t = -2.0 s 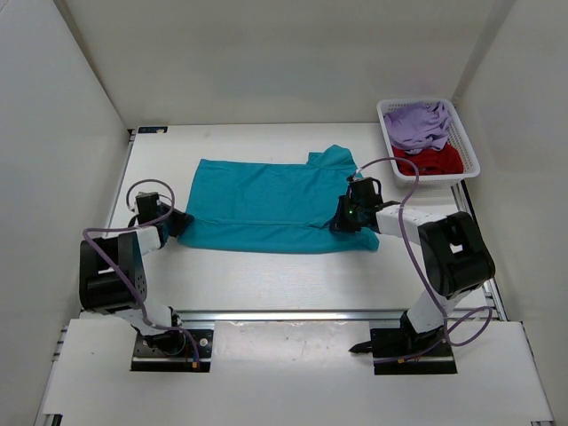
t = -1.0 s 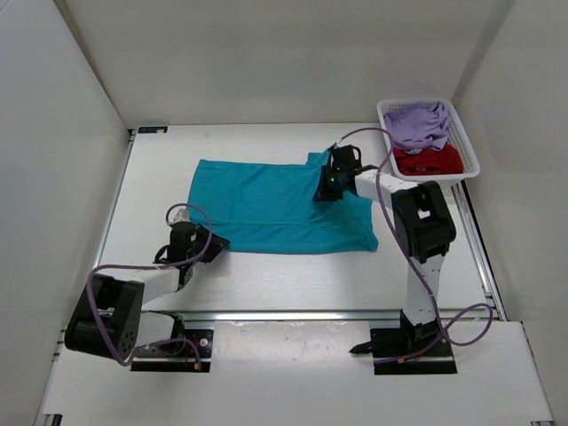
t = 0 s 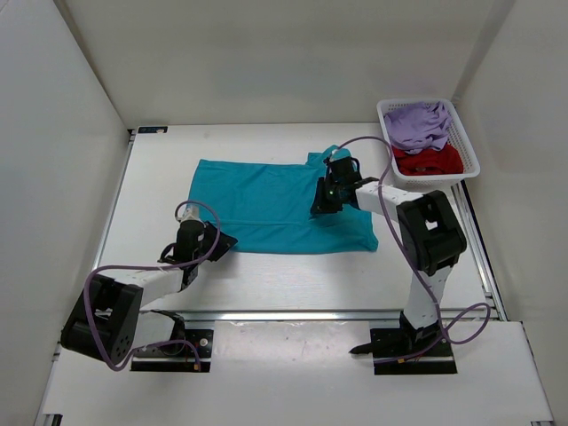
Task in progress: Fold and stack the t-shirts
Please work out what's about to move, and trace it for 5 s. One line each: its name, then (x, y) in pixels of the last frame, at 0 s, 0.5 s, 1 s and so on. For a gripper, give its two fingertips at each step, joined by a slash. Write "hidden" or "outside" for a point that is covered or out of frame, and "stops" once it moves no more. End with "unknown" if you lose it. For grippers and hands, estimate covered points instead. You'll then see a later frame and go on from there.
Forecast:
teal t-shirt: (280, 206) (280, 206) (280, 206) (276, 216) (270, 230) (276, 232) stops
robot's left gripper: (234, 241)/(236, 240) (232, 241)/(234, 240) (238, 236)/(240, 234) (237, 239)/(238, 238) (229, 268)/(233, 265) (217, 214)/(218, 213) (212, 208)/(213, 207) (215, 208)/(215, 207) (210, 207)/(211, 206) (211, 220)/(212, 220) (207, 217)/(207, 216)
robot's right gripper: (311, 211)/(314, 211) (299, 205)/(302, 205) (317, 215)/(323, 215) (346, 238)/(347, 239) (343, 259)/(345, 260) (334, 191)/(336, 192) (339, 164)/(348, 167) (323, 167)/(328, 169) (340, 170)/(342, 171) (339, 199)/(346, 202) (349, 181)/(356, 184)

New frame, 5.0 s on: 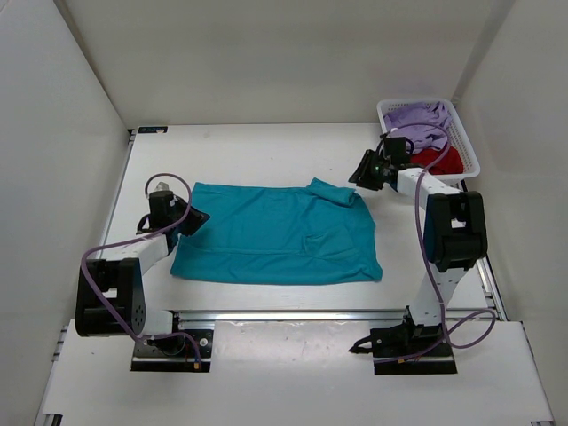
robot's left gripper: (207, 217)/(207, 216) (208, 217)/(208, 216) (208, 217)/(209, 216) (211, 217)/(212, 216) (209, 208)/(211, 205) (185, 185)/(190, 179) (193, 186)/(201, 179) (198, 179)/(206, 174) (206, 178)/(206, 178) (198, 184)/(198, 184) (178, 192)/(178, 192)
robot's right gripper: (350, 181)/(357, 184) (348, 189)/(354, 192) (350, 189)/(357, 192) (352, 188)/(357, 190) (350, 182)/(352, 182) (352, 149)/(353, 150) (347, 157)/(349, 157) (344, 164)/(345, 164) (342, 168)/(344, 169) (345, 181)/(347, 182) (355, 209)/(357, 209)

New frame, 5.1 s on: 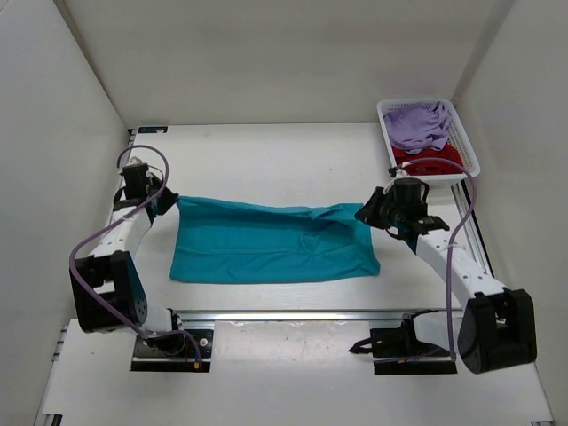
robot's left gripper: (176, 198)/(176, 198) (172, 219)/(172, 219) (171, 228)/(172, 226) (226, 243)/(227, 242) (201, 234)/(202, 233) (189, 240)/(190, 239) (189, 235)/(189, 235) (186, 244)/(186, 244) (187, 232)/(187, 232) (204, 227)/(204, 227) (193, 228)/(193, 228)
robot's right gripper: (356, 214)/(357, 215) (356, 249)/(357, 250) (357, 260)/(359, 260) (309, 257)/(315, 255) (308, 257)/(314, 255) (310, 256)/(312, 255) (297, 267)/(303, 264) (347, 227)/(351, 228) (356, 219)/(361, 222) (360, 220)/(361, 221) (363, 214)/(368, 217)

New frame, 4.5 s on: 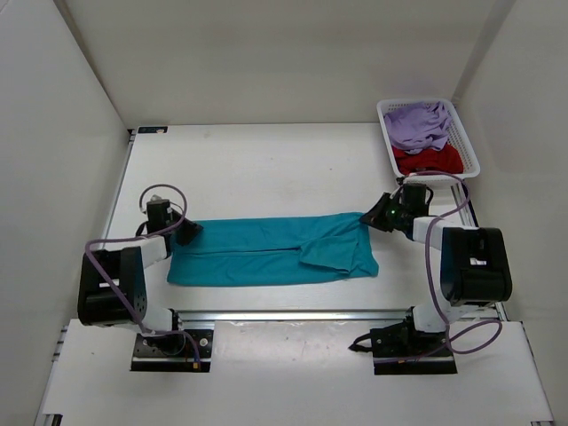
teal t-shirt: (273, 250) (277, 248) (280, 246) (280, 246) (279, 246) (275, 237) (267, 222) (263, 211) (263, 211) (269, 211) (286, 211)
robot's left gripper: (201, 227)/(201, 227) (193, 228)/(193, 228) (195, 229)/(195, 229) (188, 249)/(188, 249) (201, 226)/(201, 226) (229, 238)/(229, 238) (233, 251)/(233, 251) (230, 250)/(231, 250) (231, 250)/(232, 250) (230, 250)/(231, 250) (240, 266)/(245, 265)
robot's right gripper: (361, 218)/(362, 219) (363, 213)/(368, 217) (348, 212)/(350, 212) (336, 246)/(338, 246) (338, 221)/(339, 221) (296, 169)/(298, 170) (286, 114)/(291, 114) (270, 184)/(275, 182) (279, 249)/(288, 249) (257, 253)/(259, 254) (323, 246)/(331, 250)

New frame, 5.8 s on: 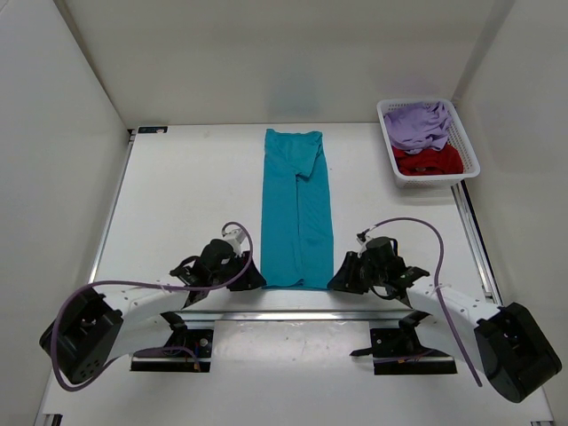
teal t-shirt: (296, 211) (295, 216) (297, 207) (297, 196) (297, 192) (297, 192) (293, 207) (294, 215) (295, 223) stops
robot's left gripper: (257, 282)/(265, 282) (263, 290)/(263, 290) (262, 262)/(262, 262) (264, 203)/(264, 203) (260, 197)/(264, 194) (278, 220)/(280, 219) (261, 253)/(263, 252) (258, 258)/(261, 257) (266, 271)/(268, 270) (259, 269)/(264, 268) (252, 274)/(260, 273)
robot's right gripper: (328, 285)/(333, 287) (326, 293)/(327, 294) (335, 254)/(336, 255) (334, 203)/(336, 204) (329, 192)/(333, 195) (321, 210)/(323, 211) (322, 251)/(324, 252) (316, 254)/(318, 254) (293, 232)/(294, 232) (296, 225)/(298, 226) (324, 249)/(333, 251)

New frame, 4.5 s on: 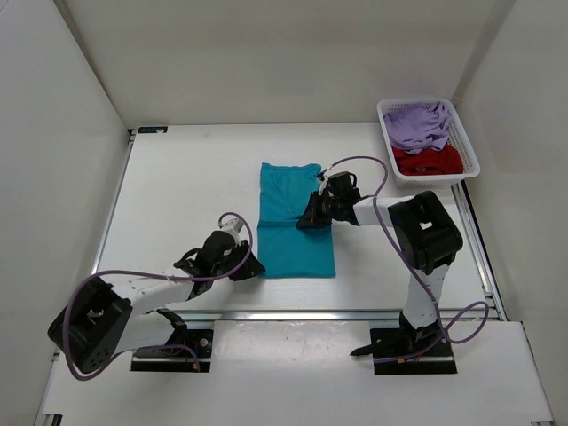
teal t-shirt: (295, 222) (295, 222) (295, 222) (294, 222) (290, 221) (287, 220) (290, 204) (292, 198) (291, 206) (291, 211) (292, 211)
robot's left gripper: (260, 269)/(264, 268) (251, 274)/(260, 273) (256, 276)/(263, 276) (260, 274)/(260, 274) (245, 292)/(245, 292) (256, 207)/(256, 207) (254, 175)/(254, 175) (254, 168)/(259, 165) (270, 225)/(273, 223) (267, 213)/(271, 211) (259, 193)/(261, 191)
robot's right gripper: (296, 225)/(298, 226) (321, 242)/(329, 244) (333, 273)/(339, 274) (329, 273)/(331, 273) (325, 297)/(327, 297) (325, 215)/(327, 216) (324, 179)/(326, 180) (318, 168)/(322, 169) (316, 220)/(318, 221) (315, 207)/(316, 207) (316, 186)/(317, 187)

